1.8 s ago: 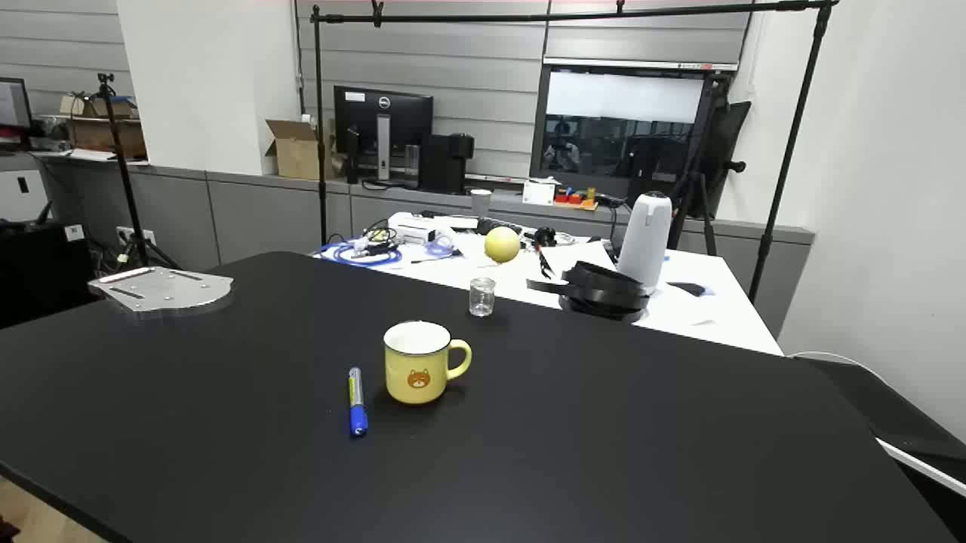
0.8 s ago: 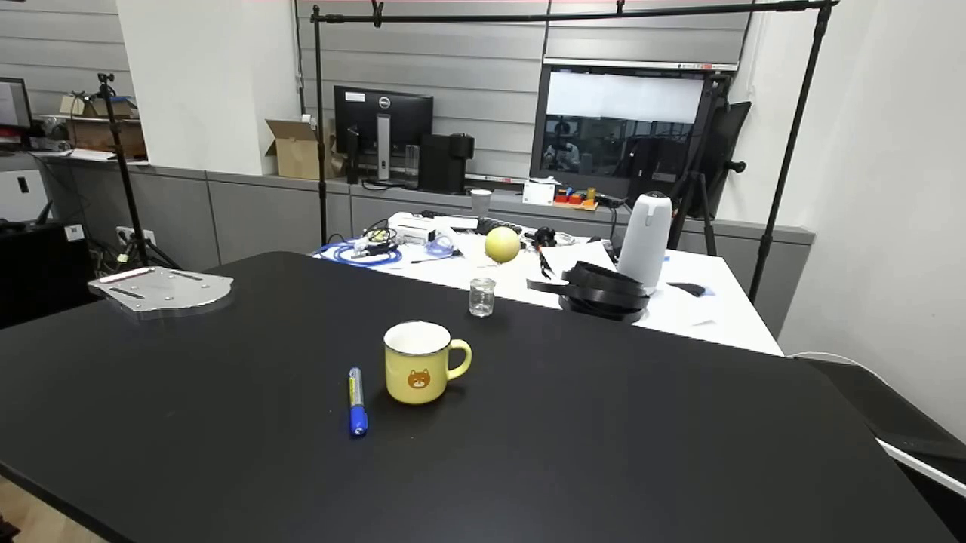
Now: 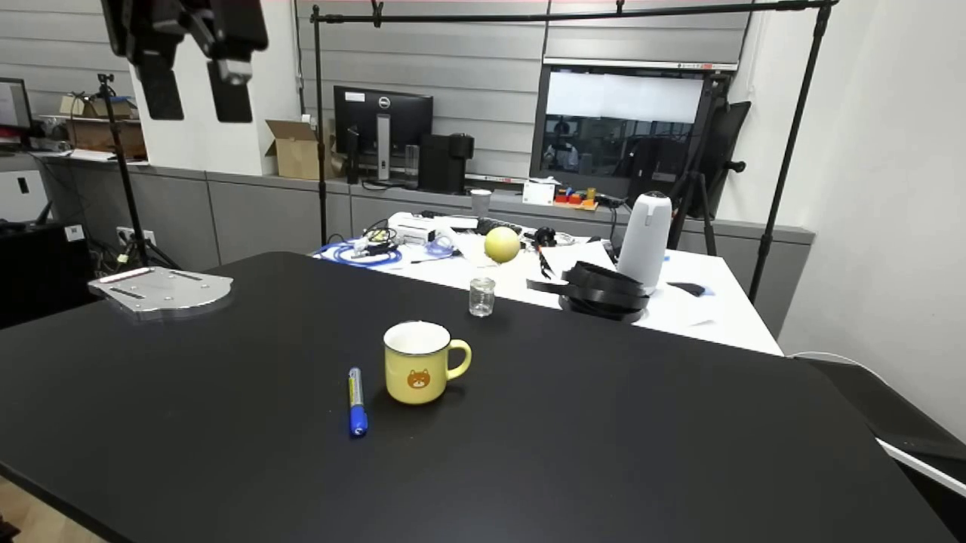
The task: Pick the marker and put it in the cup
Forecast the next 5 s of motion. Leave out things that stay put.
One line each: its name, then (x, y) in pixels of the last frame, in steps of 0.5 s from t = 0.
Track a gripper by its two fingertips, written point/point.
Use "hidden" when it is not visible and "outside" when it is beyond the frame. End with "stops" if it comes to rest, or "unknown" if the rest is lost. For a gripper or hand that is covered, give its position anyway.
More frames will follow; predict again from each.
gripper: (238, 120)/(172, 117) (259, 142)/(172, 135) (367, 163)/(271, 192) (392, 207)/(299, 228) (446, 241)/(371, 254) (411, 301)/(348, 304) (378, 309)/(318, 308) (356, 340)/(293, 335) (356, 340)/(293, 335) (371, 347)/(308, 345) (378, 349)/(315, 351)

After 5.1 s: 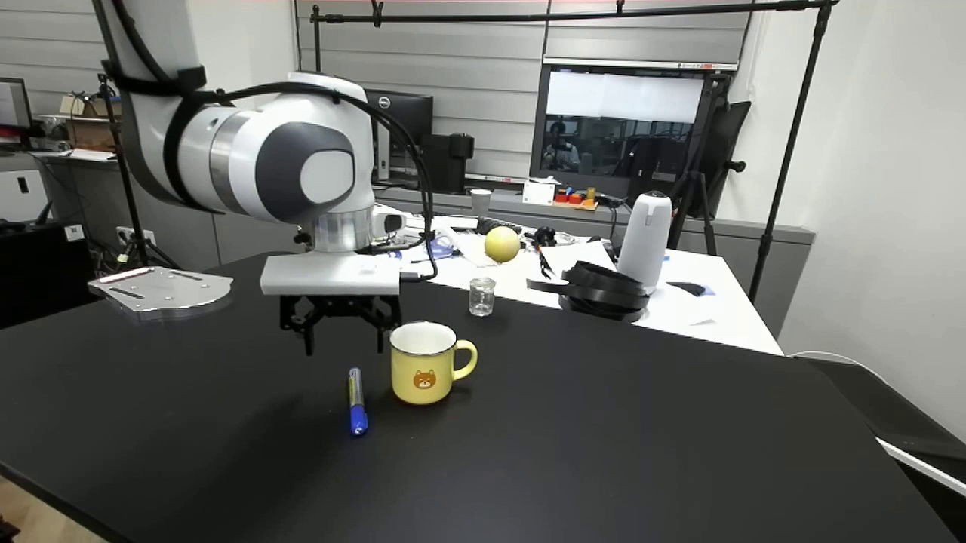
blue-capped marker: (356, 401) (356, 401) (355, 402) (353, 403) (353, 397) (354, 387) (372, 309) (403, 245) (421, 246) (418, 242) (414, 271)
gripper: (378, 349)/(314, 351) (364, 366)/(299, 369) (361, 392)/(294, 395) (368, 396)/(312, 399) (367, 395)/(345, 397) (362, 381)/(348, 383) (372, 307)/(358, 309) (414, 242)/(401, 244) (428, 242)/(416, 244) (426, 236)/(414, 237) (420, 265)/(407, 265)

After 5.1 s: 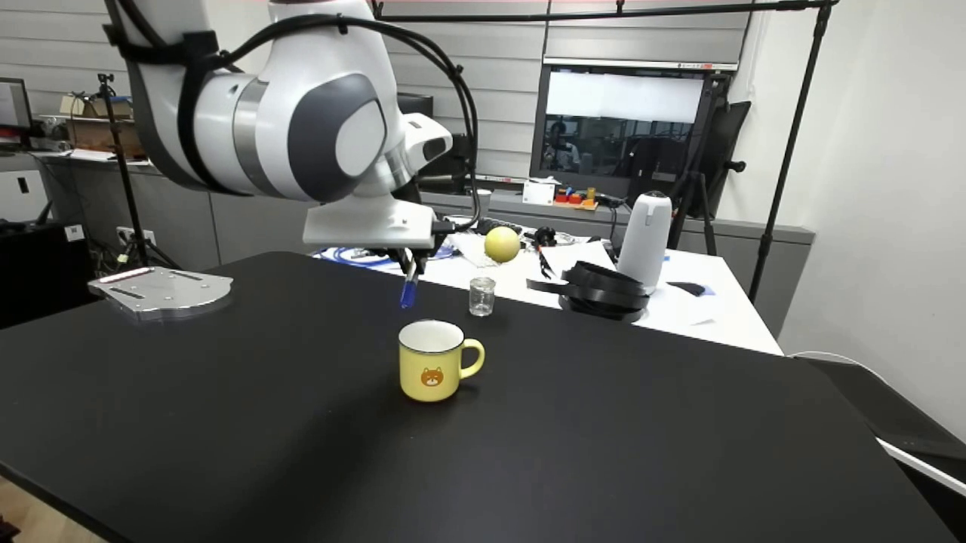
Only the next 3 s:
blue-capped marker: (414, 275) (432, 280) (435, 289) (435, 307) (441, 323) (430, 341) (403, 339)
yellow mug with bear print: (436, 360) (436, 360) (436, 360) (436, 360) (436, 360) (434, 360) (408, 348)
gripper: (421, 269)/(409, 269) (442, 275)/(430, 274) (443, 283)/(431, 283) (442, 300)/(430, 300) (450, 313)/(437, 314) (452, 323)/(421, 323) (434, 328)/(380, 325)

